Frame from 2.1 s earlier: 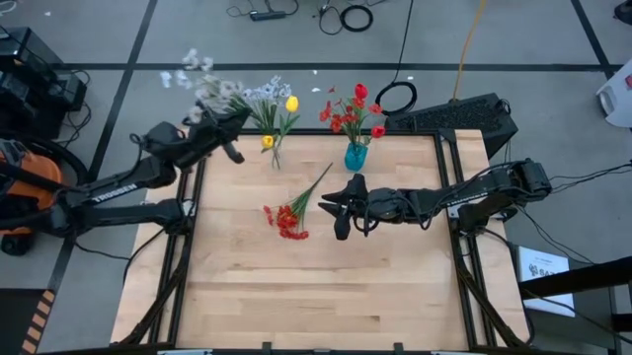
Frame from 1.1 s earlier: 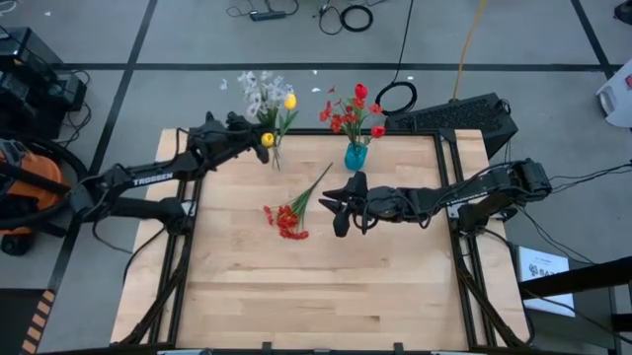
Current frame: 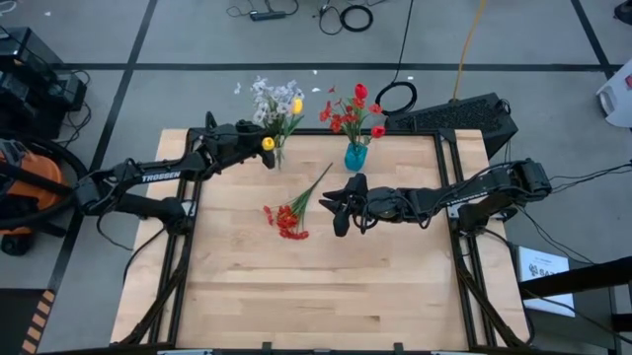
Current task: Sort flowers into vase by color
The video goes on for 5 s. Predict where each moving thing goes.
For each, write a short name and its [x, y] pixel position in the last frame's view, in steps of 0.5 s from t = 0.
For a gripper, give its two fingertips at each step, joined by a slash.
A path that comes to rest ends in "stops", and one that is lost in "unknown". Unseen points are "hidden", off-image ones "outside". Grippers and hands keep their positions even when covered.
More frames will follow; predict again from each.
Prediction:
red flower bunch: [295, 208] [295, 208] [295, 208] [295, 208] [295, 208] [295, 208] [295, 208] [295, 208] [295, 208] [294, 206] [307, 214]
robot's left gripper: [278, 135]/[280, 136] [277, 139]/[278, 140] [277, 139]/[280, 142] [271, 138]/[276, 143] [252, 154]/[257, 159] [246, 174]/[251, 179] [243, 182]/[247, 188] stops
robot's right gripper: [319, 200]/[323, 194] [319, 200]/[323, 195] [320, 201]/[324, 196] [321, 201]/[324, 196] [321, 200]/[324, 194] [318, 196]/[321, 190] [309, 199]/[309, 191] [311, 200]/[309, 194] [308, 196]/[305, 190] [308, 201]/[308, 200] [321, 216]/[321, 216]

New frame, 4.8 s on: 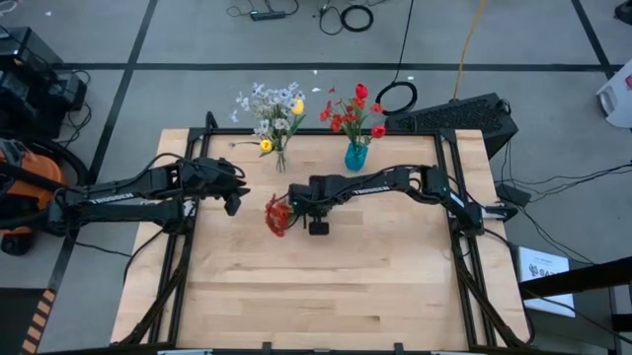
red flower bunch: [299, 210] [320, 220] [342, 216] [360, 163] [363, 125] [355, 110] [349, 115] [345, 120] [346, 124] [347, 128] [348, 129]
robot's right gripper: [314, 210]/[314, 210] [335, 220]/[335, 220] [363, 231]/[363, 231] [372, 175]/[372, 175] [361, 142]/[361, 142] [360, 125]/[360, 125] [354, 128]/[354, 128] [351, 135]/[351, 135] [355, 138]/[358, 136] [360, 158]/[363, 154] [362, 192]/[362, 192]

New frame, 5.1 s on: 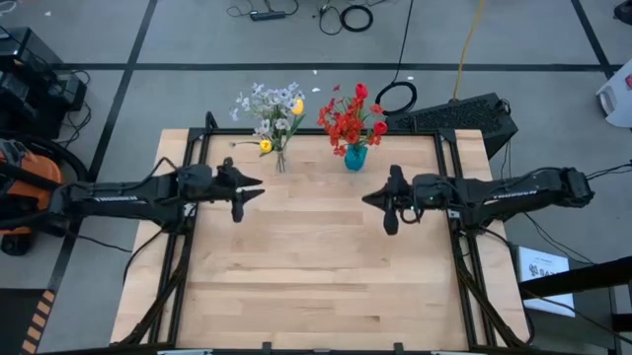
robot's left gripper: [262, 182]/[264, 190] [258, 202]/[258, 207] [248, 205]/[248, 206] stops
robot's right gripper: [362, 198]/[362, 198] [364, 211]/[364, 211] [364, 207]/[364, 207] [364, 207]/[364, 207] [365, 210]/[365, 210] [379, 219]/[379, 219] [398, 219]/[398, 219] stops

